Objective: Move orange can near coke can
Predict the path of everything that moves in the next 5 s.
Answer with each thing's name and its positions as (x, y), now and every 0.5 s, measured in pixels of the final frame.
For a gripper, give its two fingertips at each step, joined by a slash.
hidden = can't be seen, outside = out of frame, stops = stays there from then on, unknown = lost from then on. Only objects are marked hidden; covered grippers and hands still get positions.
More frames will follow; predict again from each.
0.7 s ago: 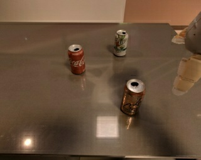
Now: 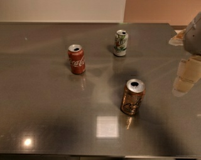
orange LaCroix can: (133, 97) (133, 97) (133, 97) (133, 97) (133, 97) (133, 97) (130, 94) (126, 88) (122, 83) (113, 74) (107, 67)
robot gripper: (170, 42)/(176, 95) (159, 50)/(171, 102) (149, 57)/(166, 109) (139, 63)/(160, 116) (131, 67)/(150, 118) (129, 72)/(145, 117) (125, 73)/(138, 109) (121, 71)/(130, 99) (117, 69)/(122, 88) (108, 60)/(113, 78) (102, 55)/(106, 71)

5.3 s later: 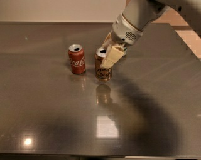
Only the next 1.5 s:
orange LaCroix can: (103, 64) (99, 63) (96, 63) (95, 64)
robot gripper: (99, 52)/(102, 68) (95, 51)/(98, 66) (93, 51)/(95, 65) (92, 53)/(94, 67)

